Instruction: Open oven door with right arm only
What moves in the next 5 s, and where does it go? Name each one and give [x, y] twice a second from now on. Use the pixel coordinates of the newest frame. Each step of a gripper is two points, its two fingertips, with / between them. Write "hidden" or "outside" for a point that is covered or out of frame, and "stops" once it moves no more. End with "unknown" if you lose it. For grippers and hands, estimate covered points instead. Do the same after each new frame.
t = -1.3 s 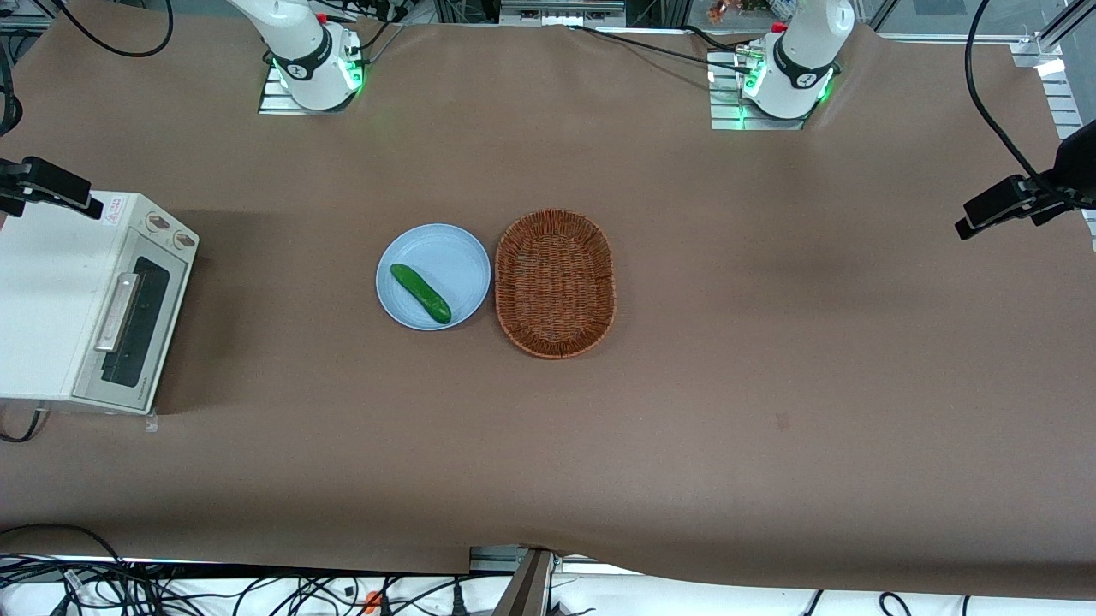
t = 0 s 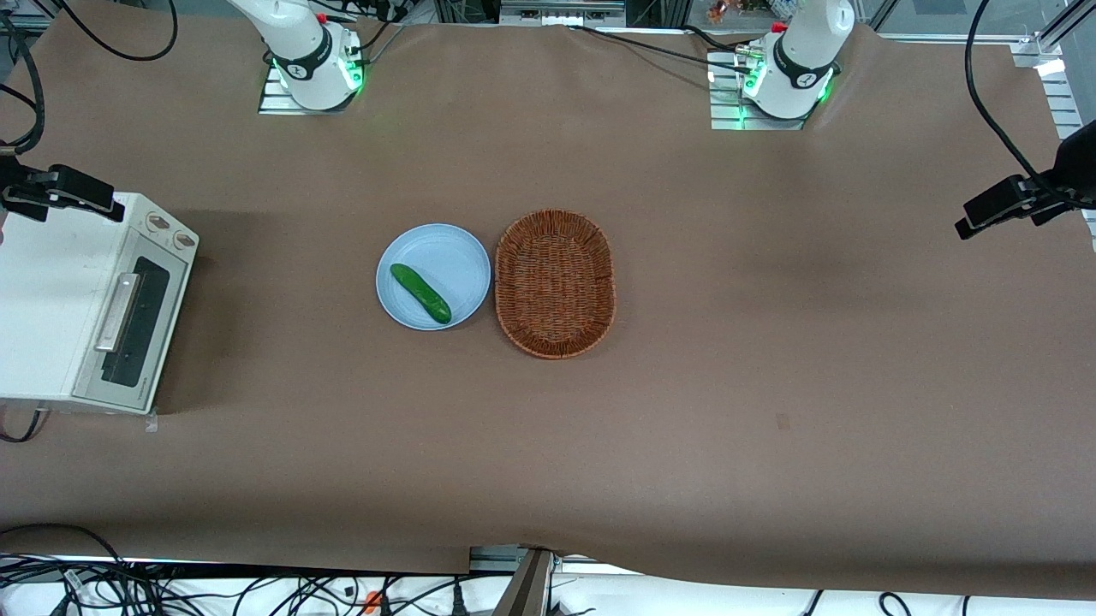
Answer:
gripper: [49, 215]/[118, 215] [49, 214]/[118, 214] [50, 214]/[119, 213] [56, 210]/[124, 210] [117, 225]/[177, 224] [167, 237]/[184, 237] [160, 252]/[161, 252] [135, 286]/[136, 286] [113, 298]/[113, 298] stops

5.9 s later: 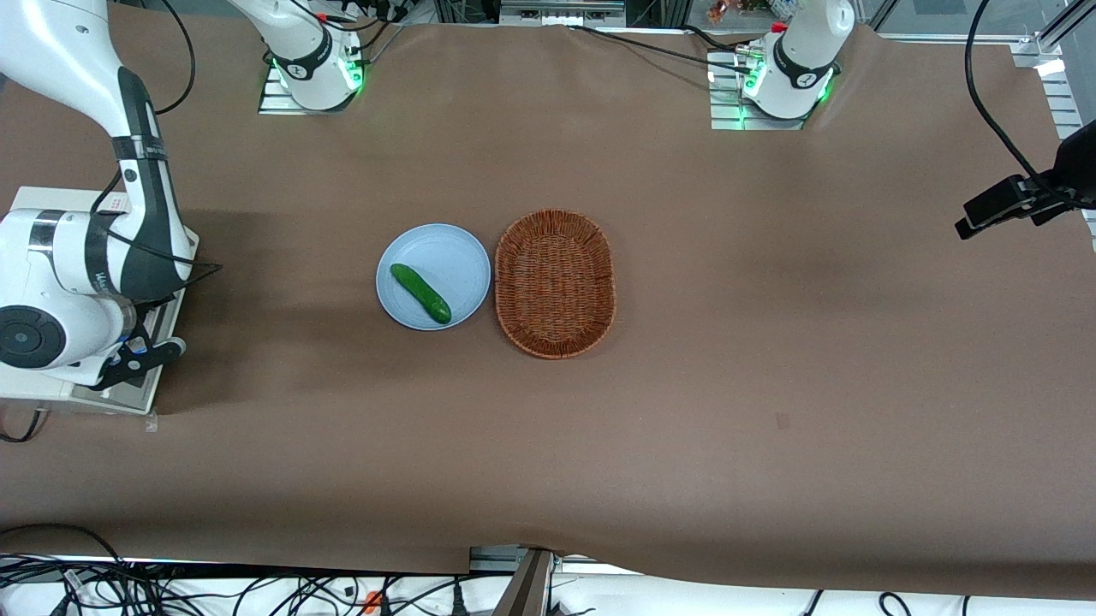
toaster oven door: [146, 323] [160, 324] [177, 326] [197, 331] [204, 336] stops
gripper: [147, 303]/[148, 303] [184, 312]/[185, 312] [221, 322]/[221, 321] [250, 331]/[251, 331] [260, 333]/[260, 333] [270, 322]/[270, 322] [266, 324]/[267, 324] [222, 318]/[246, 315] [160, 290]/[213, 281] [97, 264]/[159, 257] [54, 239]/[121, 235]

